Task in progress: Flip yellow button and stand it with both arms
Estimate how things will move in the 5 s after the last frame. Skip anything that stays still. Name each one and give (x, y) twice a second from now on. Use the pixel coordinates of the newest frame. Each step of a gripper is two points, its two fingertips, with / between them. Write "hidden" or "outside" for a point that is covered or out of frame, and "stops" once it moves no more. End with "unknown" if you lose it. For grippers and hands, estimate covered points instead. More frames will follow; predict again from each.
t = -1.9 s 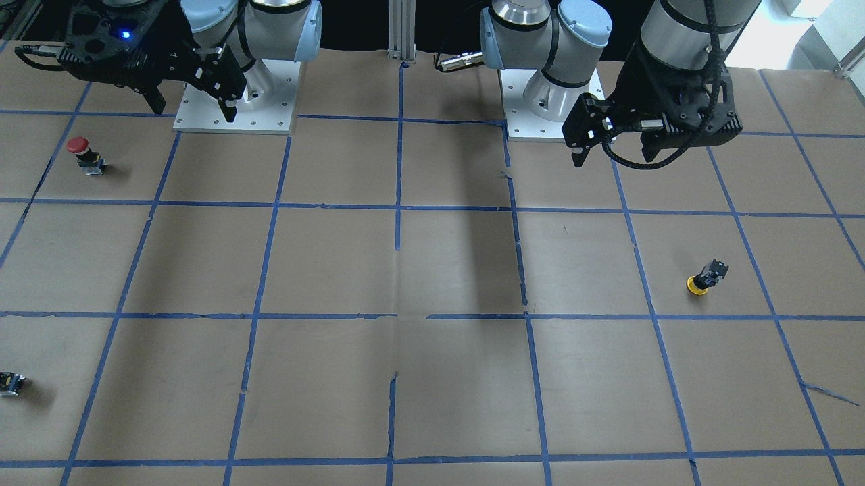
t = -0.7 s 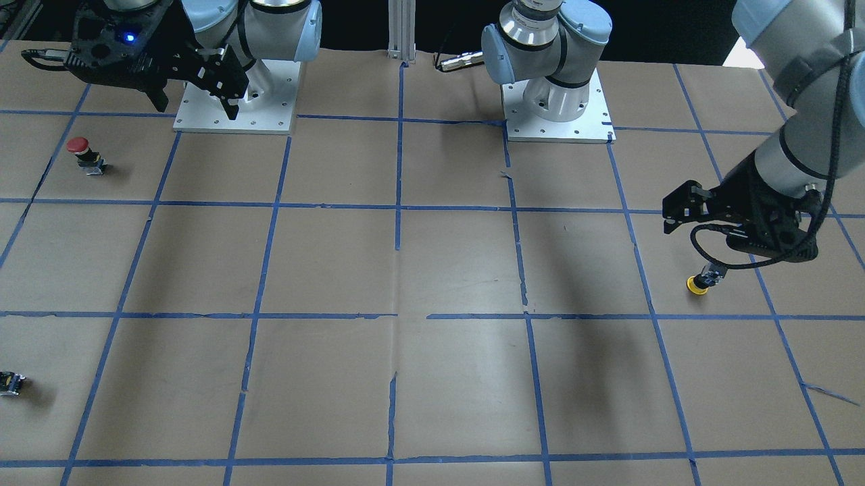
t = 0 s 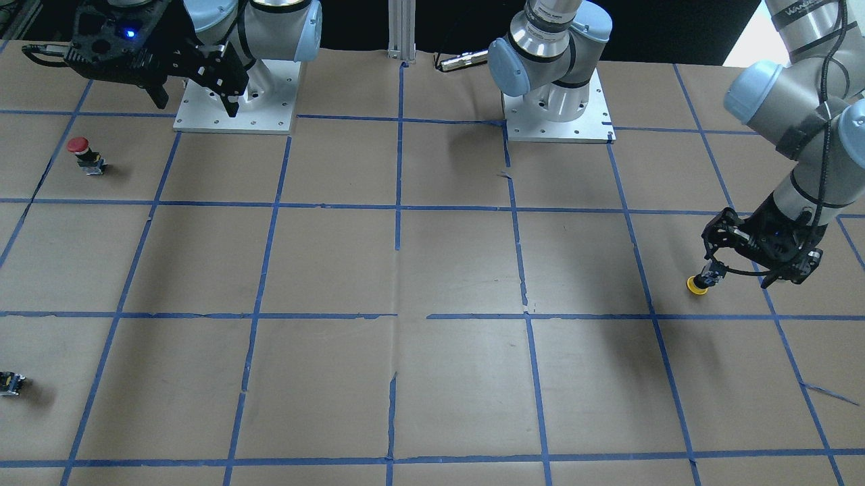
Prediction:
yellow push button: (707, 278) (707, 278) (707, 278) (706, 278) (704, 279) (633, 260) (545, 234) (459, 197) (411, 162) (363, 127) (357, 123)
robot's left gripper: (760, 283)/(708, 258) (735, 284)/(692, 255) (736, 283)/(695, 254) (729, 283)/(697, 260) (718, 280)/(703, 269) (672, 264)/(658, 252) (556, 233)/(545, 218) (459, 194)/(449, 177) (394, 141)/(388, 120) (376, 126)/(370, 106) (374, 124)/(368, 105)
robot's right gripper: (232, 113)/(167, 105) (231, 112)/(167, 105) (230, 111)/(166, 103) (230, 115)/(166, 107) (221, 120)/(161, 106) (233, 128)/(190, 105) (250, 134)/(225, 103) (230, 137)/(227, 98) (240, 152)/(248, 106) (256, 150)/(270, 98) (284, 144)/(299, 90)

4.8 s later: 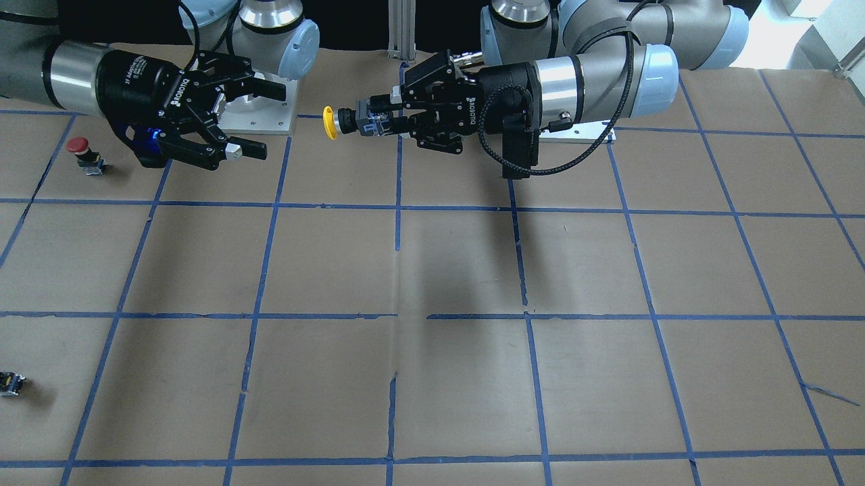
yellow push button: (357, 123) (357, 123) (357, 123) (357, 122) (357, 122) (357, 121) (357, 120) (352, 119) (311, 124) (269, 129) (217, 142)
robot's left gripper: (374, 125)/(368, 105) (373, 124)/(367, 104) (373, 126)/(367, 106) (373, 126)/(367, 105) (373, 125)/(367, 104) (373, 125)/(367, 104) (373, 125)/(367, 104) (373, 124)/(367, 104) (382, 133)/(369, 90) (404, 148)/(388, 96) (463, 210)/(436, 179)
robot's right gripper: (269, 148)/(286, 93) (304, 141)/(315, 87) (311, 144)/(321, 89) (323, 150)/(332, 94) (330, 150)/(338, 93) (336, 146)/(342, 89) (343, 138)/(347, 99) (345, 132)/(348, 106) (344, 132)/(347, 106) (302, 134)/(305, 108) (208, 154)/(208, 134)

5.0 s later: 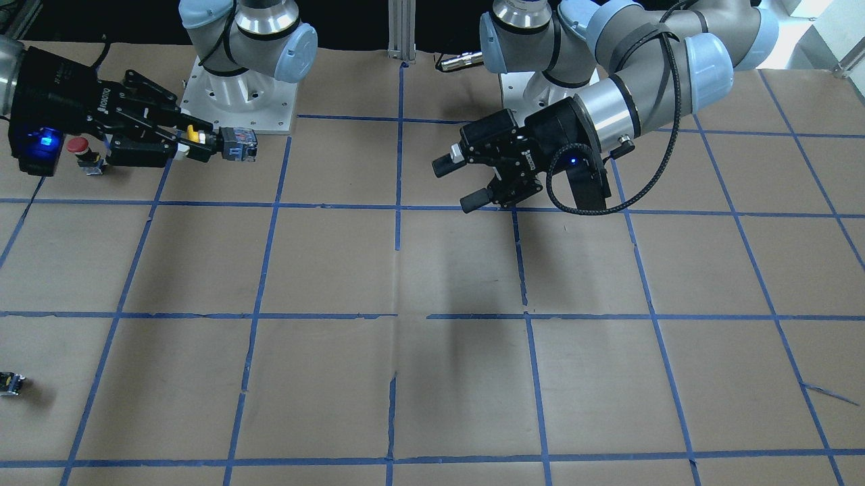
yellow push button: (222, 140) (159, 163) (99, 185) (57, 212) (26, 234) (21, 256) (24, 268) (34, 269) (42, 270) stops
robot's left gripper: (459, 205)/(433, 172) (516, 230)/(472, 219) (587, 193)/(527, 189) (622, 180)/(553, 176) (635, 175)/(564, 172) stops
robot's right gripper: (213, 152)/(213, 132) (155, 173)/(146, 158) (108, 186)/(89, 177) (69, 210)/(43, 207) (31, 230)/(4, 230) (24, 258)/outside (31, 267)/(9, 264) (48, 270)/(27, 267) (51, 268)/(31, 264) (52, 267)/(32, 264) (57, 267)/(24, 260)

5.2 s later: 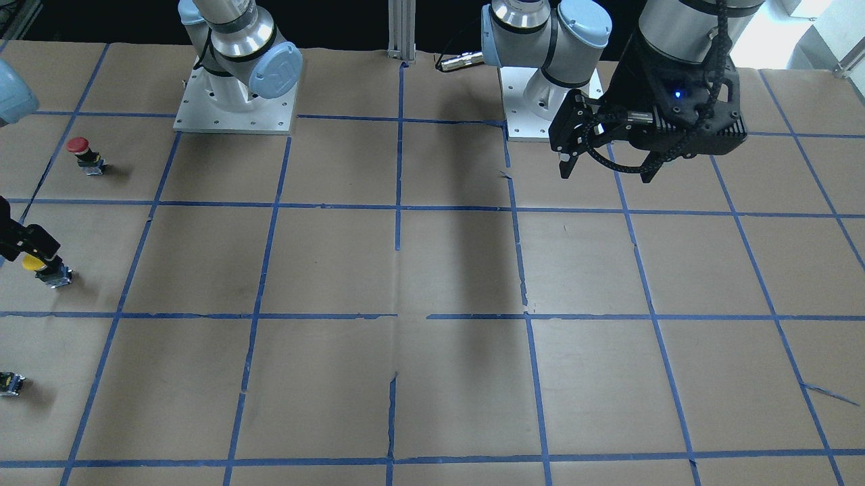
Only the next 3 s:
robot's right gripper: (56, 264)/(18, 257) (24, 226)/outside (72, 174)/(10, 167) (180, 130)/(118, 125) (219, 125)/(157, 121) (227, 139)/(164, 134) (237, 145)/(174, 137)

